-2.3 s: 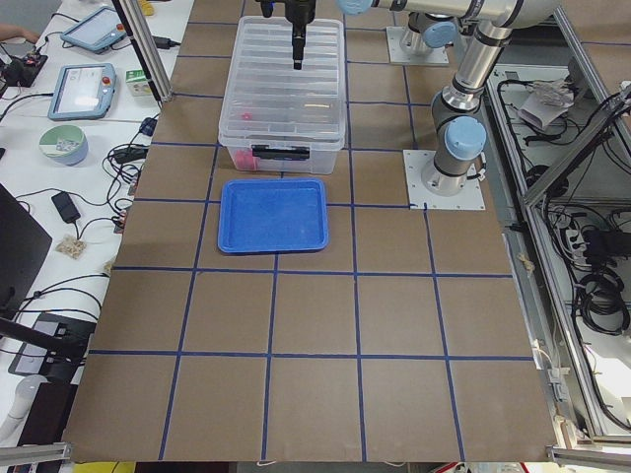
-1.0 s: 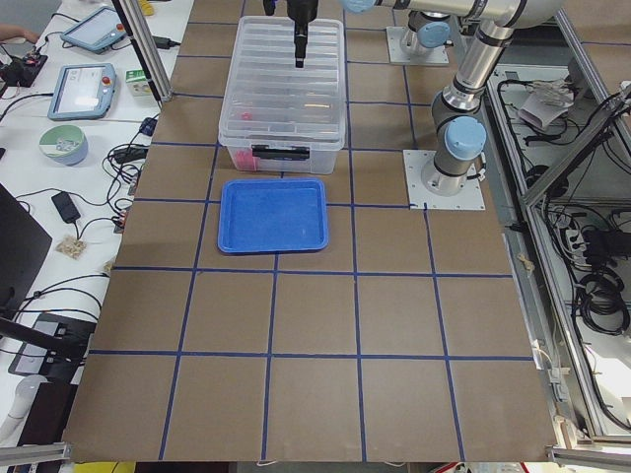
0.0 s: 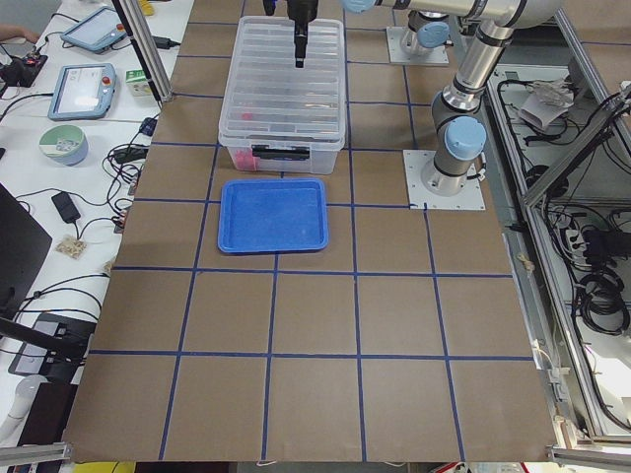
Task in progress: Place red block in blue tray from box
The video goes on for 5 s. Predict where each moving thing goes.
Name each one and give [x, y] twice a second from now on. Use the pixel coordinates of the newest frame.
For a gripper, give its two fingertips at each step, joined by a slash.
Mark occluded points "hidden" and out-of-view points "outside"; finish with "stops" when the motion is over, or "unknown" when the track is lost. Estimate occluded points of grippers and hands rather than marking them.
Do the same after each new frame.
clear plastic box lid: [286, 74] [287, 68] [287, 60] [289, 48] [290, 36] stops
robot's left gripper: [299, 69]/[299, 49] [299, 69]/[299, 49] [299, 69]/[299, 49] [299, 69]/[299, 49] [298, 73]/[298, 53] [293, 79]/[294, 59] [292, 100]/[292, 80] [296, 113]/[295, 93] [299, 128]/[298, 109] [301, 144]/[300, 125] [297, 152]/[297, 134]
robot's right gripper: [291, 20]/[292, 6] [292, 24]/[293, 10] [293, 12]/outside outside outside outside outside outside outside stops

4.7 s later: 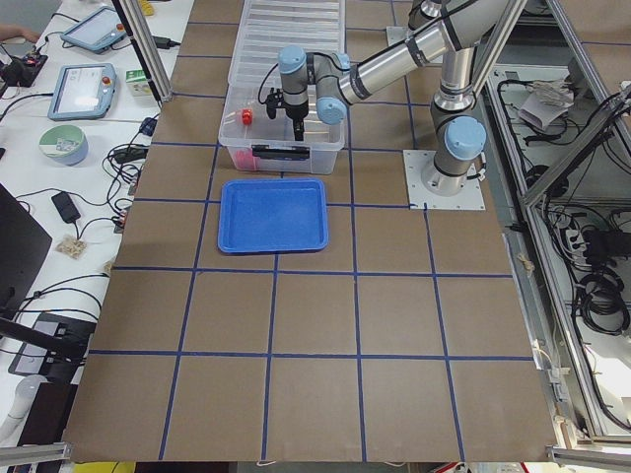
red block: hidden hidden hidden hidden [285, 134] [280, 133] [273, 132] [273, 159] [277, 199] [279, 220] [278, 221]
robot's left gripper: [301, 148]/[300, 129] [296, 153]/[296, 135] [295, 157]/[295, 139] [296, 157]/[296, 149] [288, 150]/[288, 143] [277, 126]/[278, 119] [270, 126]/[270, 118] [272, 175]/[272, 165] [275, 215]/[275, 206] [280, 230]/[279, 216] [273, 208]/[271, 183]
robot's right gripper: outside outside outside outside outside outside outside outside outside outside [307, 3]/outside

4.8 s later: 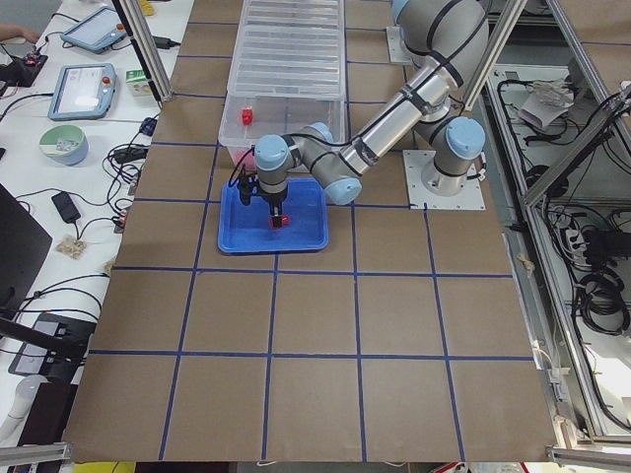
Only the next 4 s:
clear plastic box lid: [290, 41] [289, 53] [287, 64] [287, 70] stops
robot's left gripper: [277, 224]/[275, 202] [270, 165]/[268, 141] [287, 101]/[283, 79] [300, 83]/[299, 65] [297, 75]/[297, 56] stops
robot's right gripper: outside [304, 11]/outside [302, 20]/[302, 6] [295, 7]/outside outside stops

